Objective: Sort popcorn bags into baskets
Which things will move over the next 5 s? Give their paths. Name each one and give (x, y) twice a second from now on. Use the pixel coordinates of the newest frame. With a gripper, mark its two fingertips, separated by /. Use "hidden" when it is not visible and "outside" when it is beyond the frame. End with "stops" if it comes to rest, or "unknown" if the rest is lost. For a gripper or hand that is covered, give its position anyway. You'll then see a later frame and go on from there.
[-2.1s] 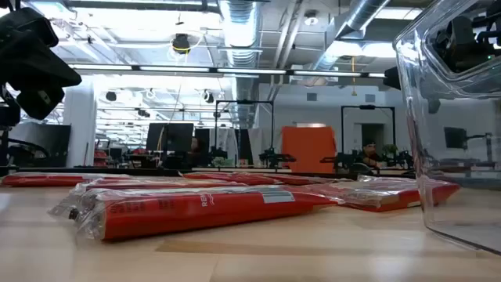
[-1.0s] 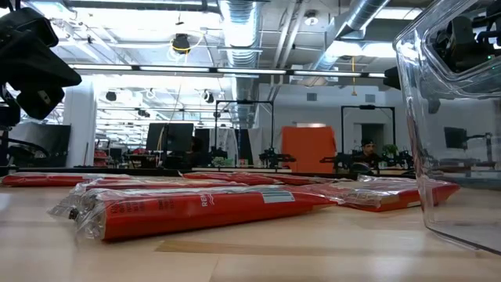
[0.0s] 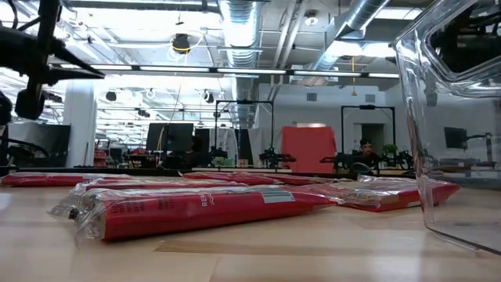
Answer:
red popcorn bag: (389, 180) (389, 180) (389, 180) (389, 180) (389, 180) (389, 180) (389, 180) (389, 180) (389, 180) (387, 179) (382, 161)
robot's left gripper: (105, 67)/(105, 66) (122, 24)/outside (103, 21)/(111, 5) (139, 41)/(143, 36) (243, 67)/(251, 44) (320, 115)/(328, 93) (353, 147)/(359, 142) (358, 156)/(359, 156) (306, 148)/(306, 148) (295, 116)/(295, 116) (282, 107)/(282, 107)
robot's right gripper: (388, 55)/(386, 67) (394, 25)/(394, 34) (331, 38)/(335, 44) (354, 93)/(363, 99) (408, 145)/(439, 148) (404, 173)/(440, 178) (401, 169)/(436, 176) (398, 159)/(430, 168) (391, 182)/(423, 187) (380, 200)/(402, 204) (383, 180)/(384, 180)

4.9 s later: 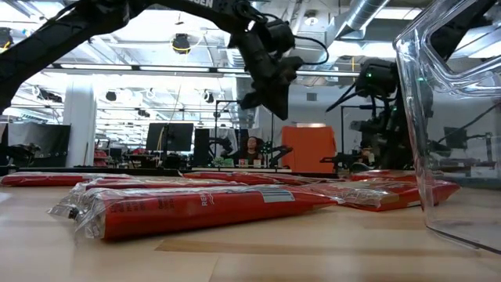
red popcorn bag: (384, 176) (377, 99) hidden hidden hidden hidden hidden hidden hidden hidden hidden
robot's left gripper: (287, 115)/(287, 115) (250, 44)/(250, 44) outside outside outside outside outside (263, 34)/(268, 14) (304, 123)/(309, 117) (310, 180)/(310, 180) (296, 210)/(296, 210)
robot's right gripper: (386, 189)/(387, 189) (368, 108)/(368, 108) outside outside outside outside outside/(474, 13) (425, 82)/(428, 100) (406, 135)/(416, 146) (408, 156)/(424, 166) (408, 177)/(426, 191)

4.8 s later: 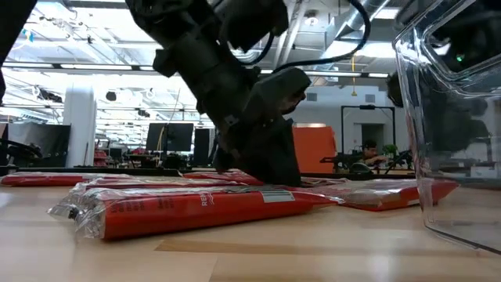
red popcorn bag: (380, 193) (392, 193) (395, 193) (389, 186) (374, 139) (376, 53) (389, 9) hidden hidden hidden hidden
robot's left gripper: (299, 199)/(300, 198) (297, 212)/(297, 212) (298, 209)/(299, 209) (297, 202)/(298, 202) (271, 97)/(272, 96) (238, 5)/(238, 5) (232, 5)/(233, 5) (232, 6)/(232, 5) (232, 5)/(232, 5) (205, 6)/(205, 6) (118, 40)/(118, 40)
robot's right gripper: (412, 173)/(429, 186) (411, 192)/(433, 206) (400, 199)/(415, 215) (411, 208)/(412, 209) (380, 145)/(380, 145) (421, 12)/(421, 12) outside outside outside outside (417, 19)/(421, 54)

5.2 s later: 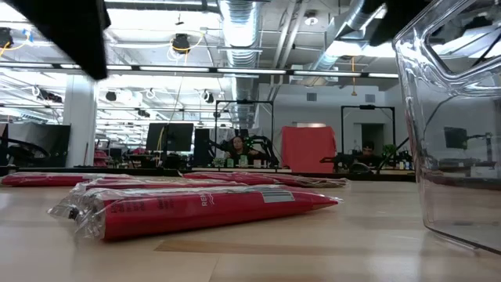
red popcorn bag: (197, 210) (197, 210) (235, 206) (272, 203) (277, 201) (278, 197) (279, 197) (283, 196) (296, 193) (311, 113) hidden
robot's left gripper: (102, 79)/(102, 79) (72, 192)/(72, 192) (126, 221)/(126, 221) (183, 138)/(183, 138) (207, 210)/(207, 210) (188, 257)/(188, 257) (191, 258)/(191, 258) (198, 255)/(198, 255) (214, 246)/(214, 246) (220, 114)/(220, 114) (205, 4)/(205, 4)
robot's right gripper: (363, 27)/(372, 60) (346, 37)/(355, 67) (323, 88)/(336, 117) (309, 90)/(323, 117) (323, 106)/(337, 129) (333, 144)/(350, 171) (313, 143)/(325, 167) (310, 180)/(320, 204) (318, 200)/(321, 212) (315, 130)/(316, 132) outside

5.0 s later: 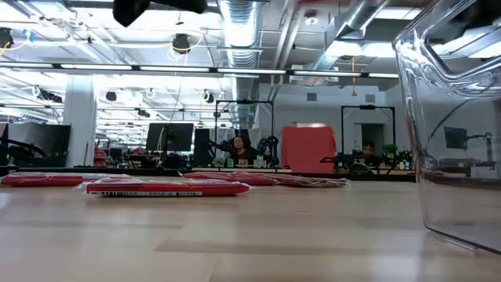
red popcorn bag: (164, 187) (164, 187) (164, 187) (164, 187) (164, 187) (164, 187) (164, 187) (172, 187) (180, 186) (181, 186) (202, 160)
robot's left gripper: (206, 4)/(206, 4) (203, 5)/(203, 5) (203, 5)/(203, 5) (201, 8)/(201, 8) (176, 27)/(176, 27) (118, 125)/(118, 125) (99, 172)/(99, 172) (115, 189)/(115, 189) (108, 218)/(108, 218) stops
robot's right gripper: outside outside outside outside outside outside/(455, 9) (308, 26)/(323, 48) (287, 62)/(304, 86) (270, 111)/(289, 136) (229, 176)/(254, 197) (211, 185)/(232, 203)

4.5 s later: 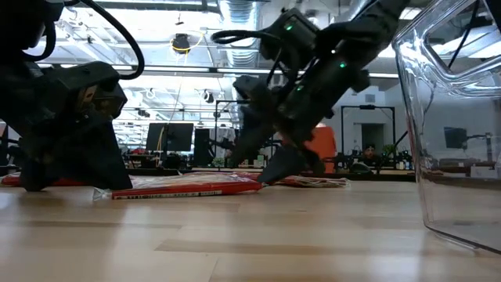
red popcorn bag: (181, 186) (204, 158) (227, 130) (274, 96) (416, 36) hidden hidden hidden hidden hidden hidden
red popcorn bag: (69, 179) (69, 179) (69, 179) (69, 179) (69, 179) (69, 179) (69, 179) (69, 179) (69, 179) (85, 181) (134, 187)
robot's left gripper: (108, 220)/(108, 220) (109, 219)/(109, 219) (124, 195)/(124, 195) (164, 62)/(164, 62) (173, 57)/(173, 57) (177, 60)/(177, 60) (177, 60)/(177, 60) (166, 70)/(166, 70) (76, 125)/(76, 125) (66, 185)/(66, 185) (143, 193)/(143, 193)
robot's right gripper: (227, 178)/(253, 200) (213, 187)/(232, 203) (229, 180)/(230, 181) (304, 71)/(305, 71) outside outside outside outside outside/(473, 11) (423, 8)/(425, 26) (380, 4)/(384, 24)

